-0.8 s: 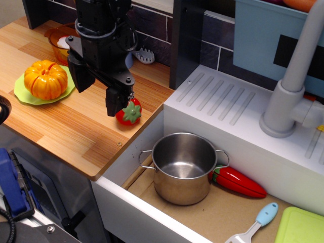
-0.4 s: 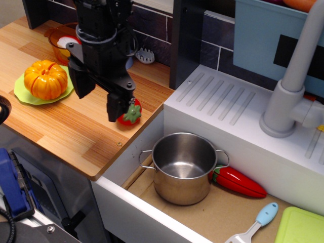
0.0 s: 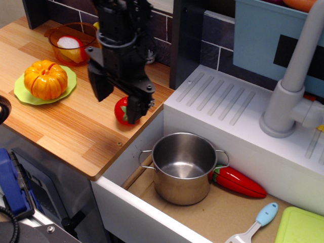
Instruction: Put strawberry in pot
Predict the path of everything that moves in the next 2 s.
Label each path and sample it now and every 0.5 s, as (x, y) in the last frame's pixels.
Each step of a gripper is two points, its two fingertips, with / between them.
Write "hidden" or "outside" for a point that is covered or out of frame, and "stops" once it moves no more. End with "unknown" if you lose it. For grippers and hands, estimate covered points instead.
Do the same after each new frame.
red toy strawberry: (129, 111) (129, 111) (129, 111) (131, 107) (153, 111)
black robot gripper: (101, 100)/(132, 122) (103, 103)/(132, 124) (104, 107)/(132, 126) (111, 106)/(136, 122) (137, 113)/(163, 126)

